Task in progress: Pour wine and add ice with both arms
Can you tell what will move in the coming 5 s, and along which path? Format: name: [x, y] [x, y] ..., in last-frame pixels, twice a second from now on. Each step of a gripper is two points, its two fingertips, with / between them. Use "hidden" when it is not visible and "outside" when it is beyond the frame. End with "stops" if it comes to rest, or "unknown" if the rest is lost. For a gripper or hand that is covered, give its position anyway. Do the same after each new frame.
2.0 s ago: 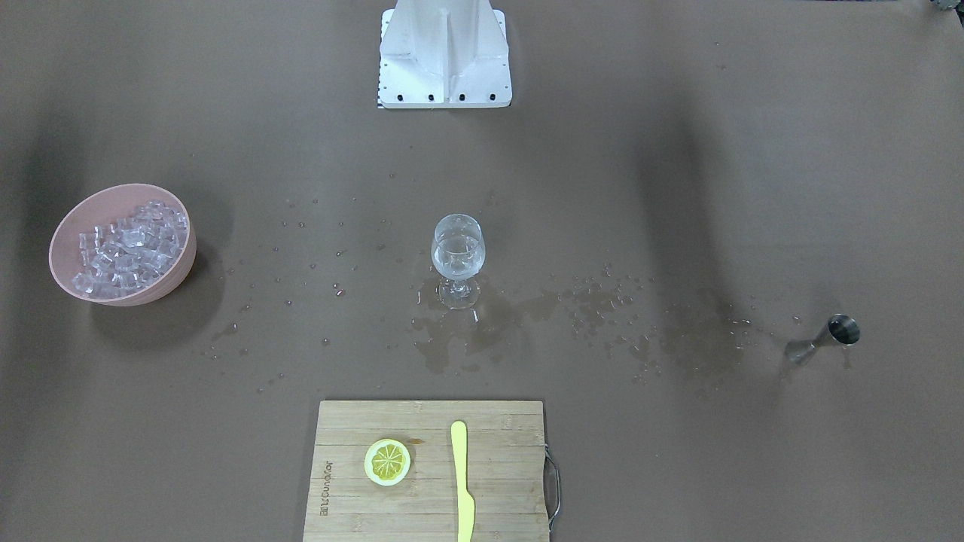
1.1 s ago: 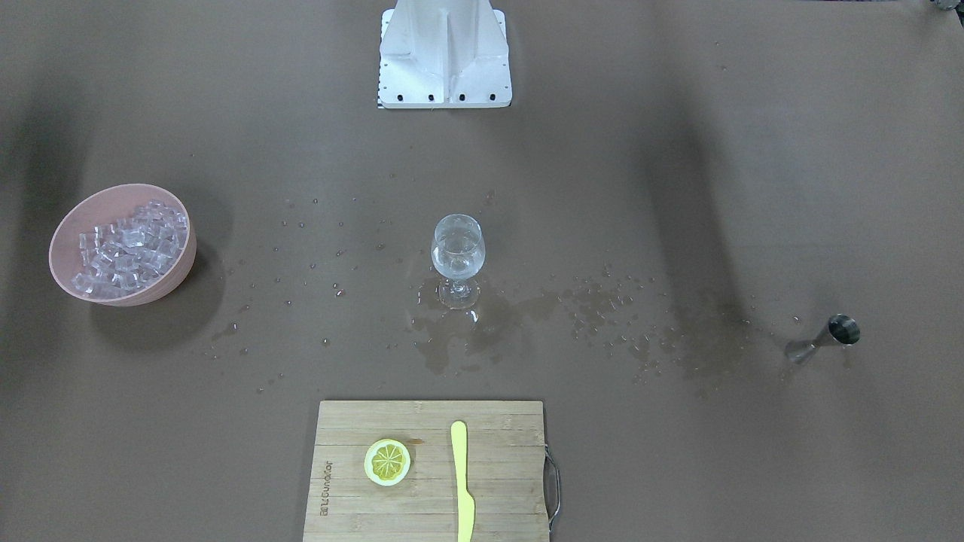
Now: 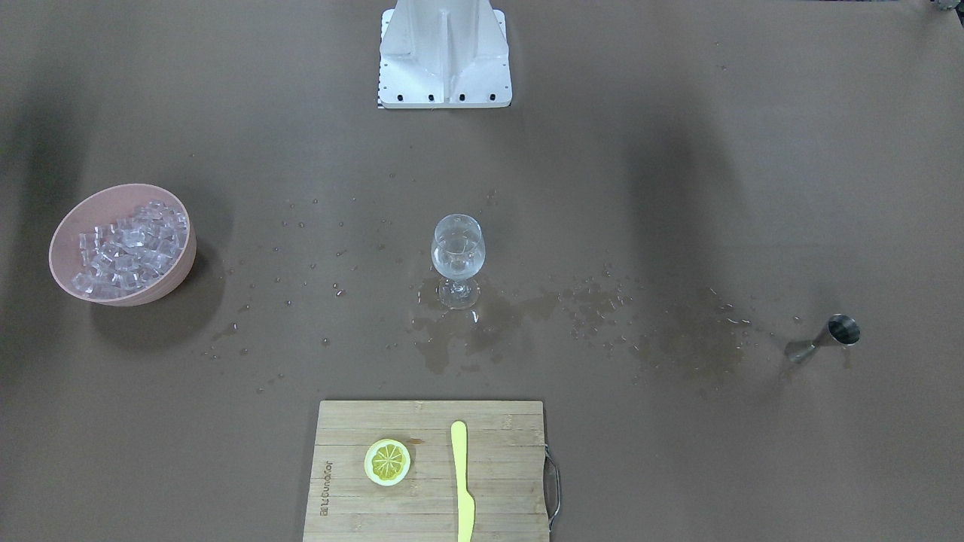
robot's left gripper: outside outside outside outside outside/[954, 217] [931, 271]/[882, 259] [885, 285]/[838, 273] [858, 307]/[812, 297] [854, 327]/[807, 318] [838, 334]/[791, 326] [838, 342]/[792, 338]

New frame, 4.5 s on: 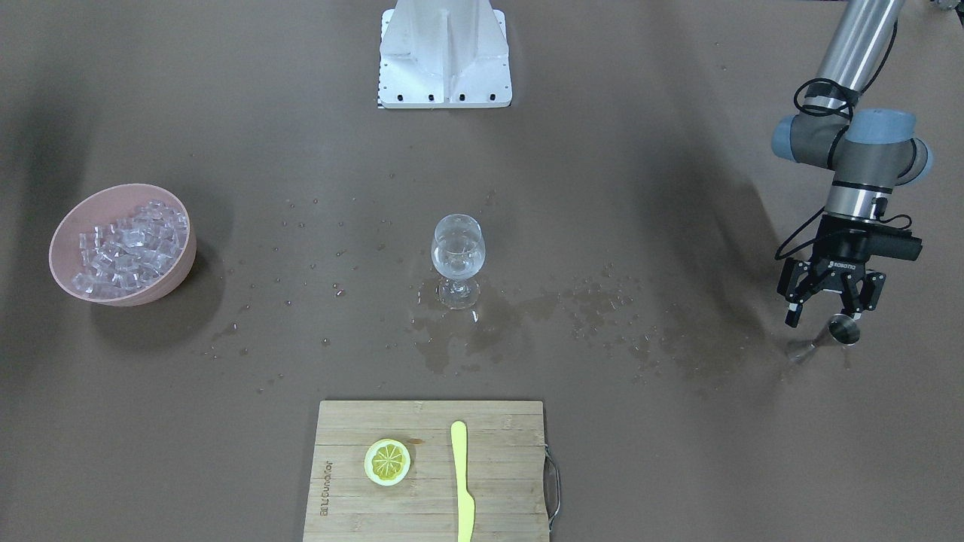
steel jigger: [824, 337] [824, 337] [824, 337] [824, 337] [825, 337] [799, 329] [735, 309] [670, 289] [613, 270] [562, 252] [524, 238]
robot's left gripper: [841, 333]/[793, 326] [838, 342]/[791, 337] [843, 347]/[799, 344] [838, 354]/[802, 352] [832, 357]/[814, 356] [824, 355]/[807, 354] [791, 352]/[773, 350] [682, 327]/[661, 323] [594, 295]/[573, 291] [545, 269]/[527, 267] [533, 261]/[518, 260]

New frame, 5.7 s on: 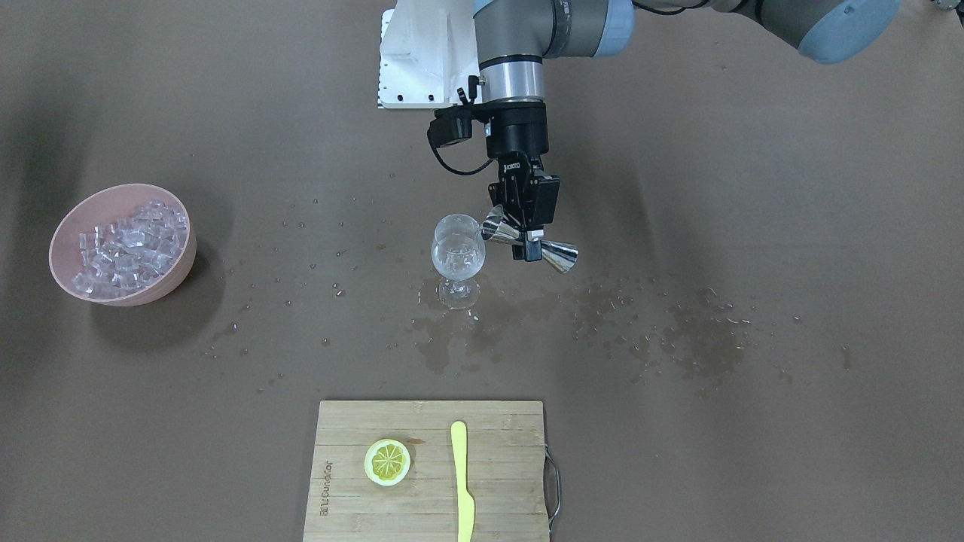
steel jigger: [529, 241] [529, 241] [527, 240] [520, 237] [514, 234] [580, 246] [678, 264] [776, 281] [802, 285] [812, 286] [822, 288]
robot's left gripper: [534, 261]/[525, 259] [533, 261]/[525, 260] [528, 257]/[524, 255] [528, 255]/[528, 252] [515, 251]/[508, 250] [558, 269]/[540, 266] [686, 303]/[663, 299] [779, 308]/[759, 304] [821, 309]/[803, 305] [826, 310]/[809, 307] [833, 311]/[807, 306]

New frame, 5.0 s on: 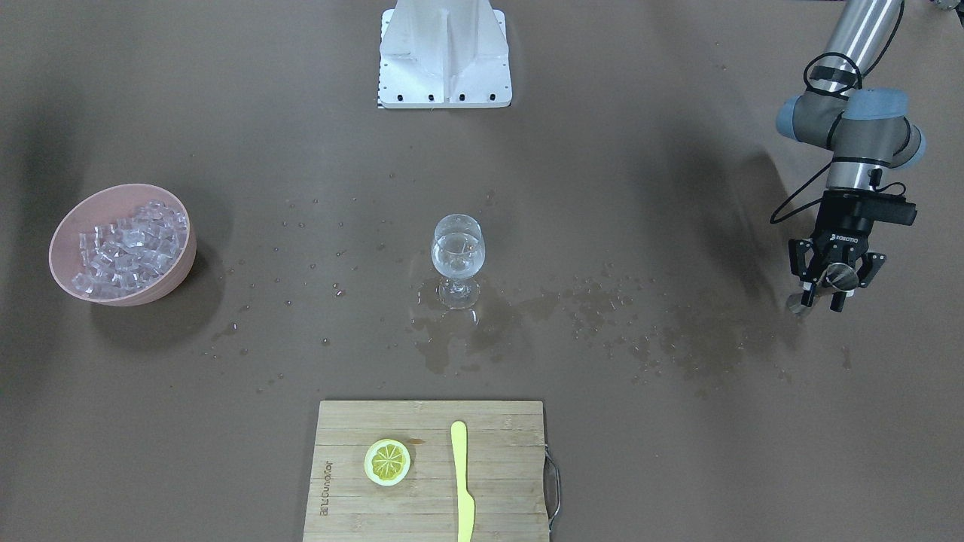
robot's left gripper: [834, 311]/[806, 306] [850, 305]/[795, 294] [872, 275]/[816, 264] [922, 245]/[861, 234] outside/[909, 207] stops
robot's right gripper: outside outside outside outside [13, 198]/outside [99, 196]/[34, 207] [133, 224]/[74, 234] [168, 244]/[118, 254] [176, 241]/[129, 249] [172, 241]/[129, 247] [163, 243]/[139, 246]

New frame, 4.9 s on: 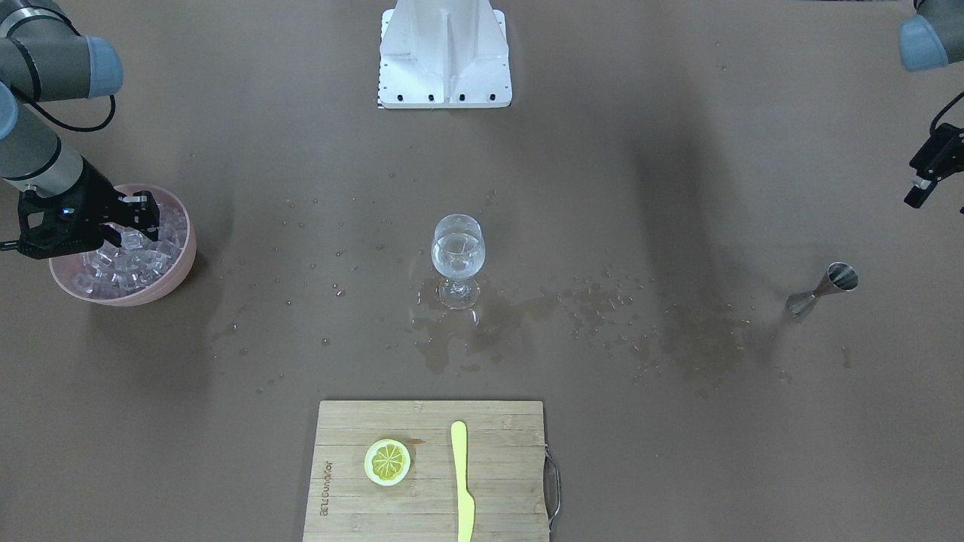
clear ice cube: [134, 238] [139, 233] [145, 227] [319, 215] [384, 222] [449, 229] [459, 238] [458, 248] stops
robot's left gripper: outside/[912, 207] outside/[912, 208] outside/[911, 209] [962, 223]/[911, 213] [955, 223]/[904, 212] [952, 226]/[901, 215] [953, 229]/[901, 218] [957, 231]/[906, 222] outside/[935, 227] outside outside
robot's right gripper: [168, 242]/[134, 247] [162, 240]/[146, 243] [205, 225]/[188, 228] [364, 224]/[345, 224] [472, 241]/[453, 240] [482, 239]/[463, 238] [485, 239]/[462, 237] [459, 228]/[399, 225] [255, 220]/[190, 227] [68, 210]/outside outside

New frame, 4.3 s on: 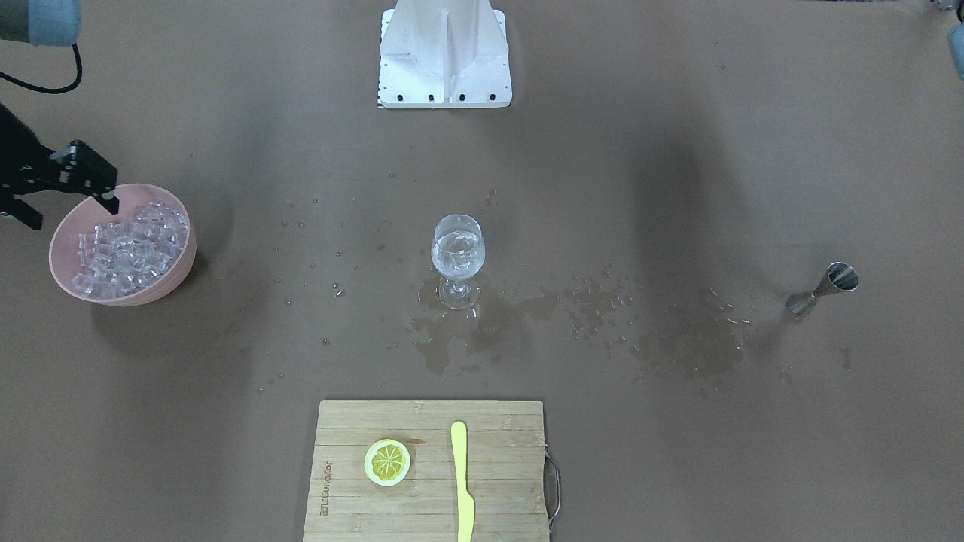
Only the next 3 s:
robot's right gripper: [129, 216]/[60, 229] outside outside outside stops

